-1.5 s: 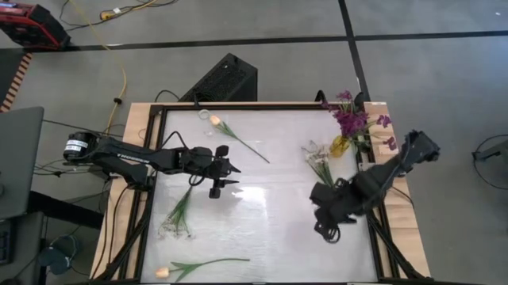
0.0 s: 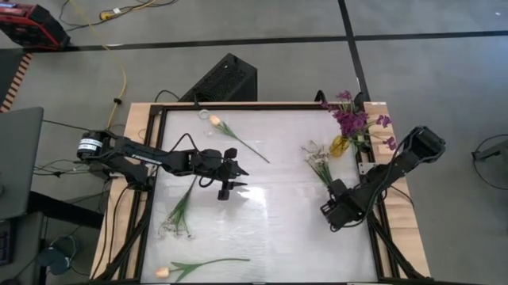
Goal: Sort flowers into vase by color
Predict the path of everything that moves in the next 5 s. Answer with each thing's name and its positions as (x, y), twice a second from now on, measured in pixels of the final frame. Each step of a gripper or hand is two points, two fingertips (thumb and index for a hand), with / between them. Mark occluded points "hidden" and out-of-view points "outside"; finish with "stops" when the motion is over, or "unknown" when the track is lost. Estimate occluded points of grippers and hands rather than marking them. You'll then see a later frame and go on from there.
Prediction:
white flower sprig: (320, 165) (296, 160) (273, 154) (253, 156) (235, 157) (231, 155) (225, 139) (195, 100) (179, 78) (186, 79) (190, 83)
robot's left gripper: (249, 175)/(248, 184) (246, 175)/(245, 184) (250, 183)/(247, 190) (258, 172)/(254, 188) (263, 167)/(259, 183) (263, 162)/(262, 171) (257, 158)/(257, 159) (218, 109)/(218, 109) (199, 93)/(199, 93) (205, 98)/(205, 98) (201, 104)/(206, 108)
robot's right gripper: (334, 203)/(343, 198) (328, 197)/(329, 197) (290, 183)/(291, 183) (275, 180)/(275, 179) (260, 173)/(260, 172) (257, 169)/(258, 168) (256, 170)/(259, 160) (257, 174)/(261, 158) (257, 176)/(261, 160) stops

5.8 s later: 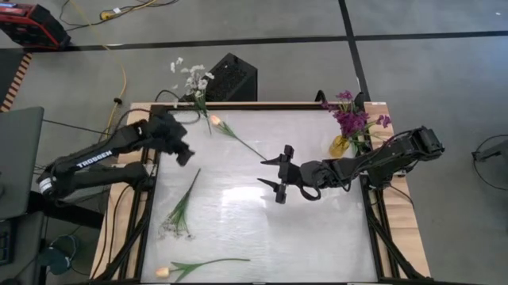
white flower sprig: (179, 211) (178, 211) (178, 210) (180, 209) (189, 203) (199, 197) (204, 191) (212, 199) (210, 175) (205, 156) (202, 148)
robot's left gripper: (190, 147)/(195, 153) (182, 177)/(188, 184) (185, 189)/(191, 196) (190, 198)/(190, 200) (220, 186)/(220, 186) (222, 180)/(222, 180) (221, 179)/(221, 179) (226, 170)/(226, 178) (230, 154)/(230, 163) (231, 156)/(230, 167) (232, 158)/(232, 162)
robot's right gripper: (258, 178)/(261, 163) (259, 192)/(259, 176) (258, 191)/(258, 174) (256, 187)/(256, 170) (246, 190)/(243, 175) (240, 173)/(235, 162) (238, 167)/(237, 166) (248, 185)/(248, 185) (243, 185)/(243, 184) (234, 166)/(234, 166) (233, 165)/(232, 164)

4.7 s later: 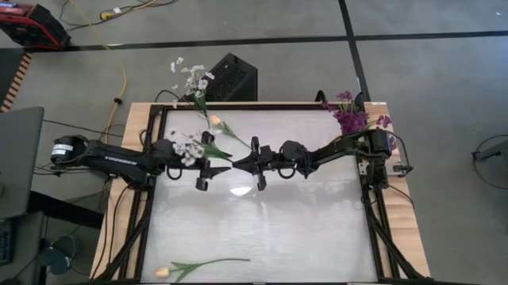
white flower sprig: (202, 151) (202, 146) (200, 125) (196, 100) (194, 94) (193, 94) (193, 94) (193, 95) (192, 97) (195, 108) (198, 110)
robot's left gripper: (232, 157)/(231, 167) (232, 159)/(232, 159) (214, 129)/(214, 129) (207, 110)/(207, 110) (206, 109)/(206, 109) (202, 108)/(202, 108) (200, 105)/(200, 105) (198, 106)/(198, 106) (198, 110)/(198, 110) (193, 110)/(199, 115) (188, 116)/(198, 123)
robot's right gripper: (233, 165)/(232, 165) (233, 167)/(232, 162) (233, 175)/(232, 161) stops

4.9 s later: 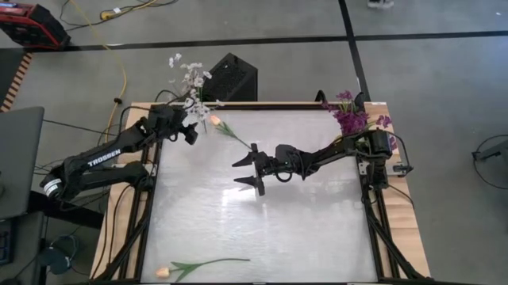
peach tulip: (234, 136) (234, 136) (234, 136) (234, 137) (234, 137) (234, 137) (229, 157) (210, 164) (215, 166) stops
human hand: outside outside outside (499, 105)/(495, 110) (473, 186)/(466, 184) outside outside outside outside outside outside
robot's left gripper: (188, 115)/(197, 123) (178, 125)/(187, 131) (174, 139)/(183, 147) (196, 151)/(201, 162) (205, 167)/(205, 180) (205, 165)/(205, 178) (214, 172)/(215, 183) (214, 186)/(211, 197) (213, 177)/(214, 188) stops
robot's right gripper: (234, 179)/(232, 165) (237, 169)/(238, 157) (240, 144)/(246, 133) (243, 156)/(248, 147) (245, 155)/(247, 150) (249, 160)/(254, 152) (253, 165)/(253, 165) (241, 172)/(241, 172) (226, 171)/(226, 171) (228, 175)/(230, 169) (225, 176)/(229, 167)

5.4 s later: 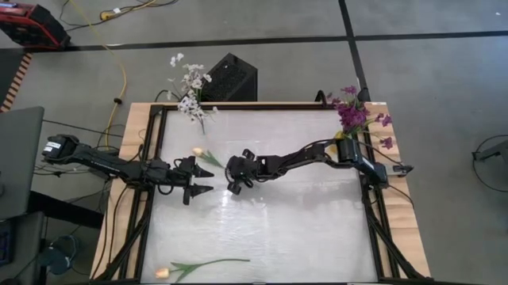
peach tulip: (217, 166) (227, 161) (221, 166) (214, 175) (213, 174) (201, 156) (156, 119) (164, 113) (168, 97) (170, 94) (168, 91)
robot's left gripper: (214, 176)/(213, 188) (209, 198)/(204, 210) (218, 177)/(215, 191) (233, 176)/(231, 192) (233, 178)/(232, 181) (221, 160)/(221, 160) (168, 119)/(168, 119) (175, 106)/(175, 106) (178, 98)/(178, 98) (180, 94)/(180, 94) (178, 89)/(178, 89)
robot's right gripper: (230, 177)/(232, 175) (246, 173)/(246, 173) (241, 176)/(241, 175) (231, 181)/(231, 180) (231, 183)/(231, 182) (235, 188)/(236, 172) (241, 193)/(242, 175) (240, 188)/(241, 170) (241, 187)/(243, 170) (241, 181)/(243, 164) (241, 183)/(243, 166)

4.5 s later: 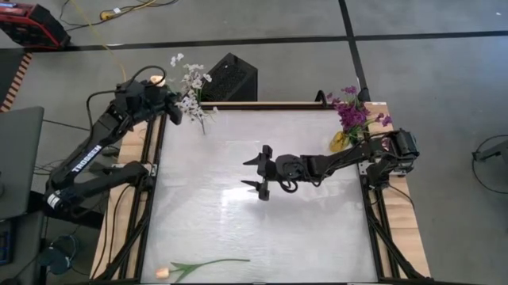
peach tulip: (170, 94) (168, 91) (170, 93) (171, 93) (175, 95) (179, 97) (183, 100) stops
robot's left gripper: (180, 94)/(180, 94) (178, 89)/(178, 89) (180, 94)/(180, 94) (181, 94)/(181, 94) (185, 103)/(185, 103) (185, 104)/(187, 105) (173, 116)/(180, 122) (175, 151)/(179, 158) (185, 172)/(184, 180) (194, 180)/(192, 189) (193, 182)/(191, 191)
robot's right gripper: (241, 181)/(243, 164) (241, 183)/(243, 166) (241, 181)/(243, 164) (242, 181)/(244, 164) (242, 182)/(244, 165) (242, 183)/(244, 166) (242, 184)/(243, 167) (245, 204)/(244, 186) (231, 232)/(227, 214) (213, 267)/(208, 248) (202, 273)/(198, 254)

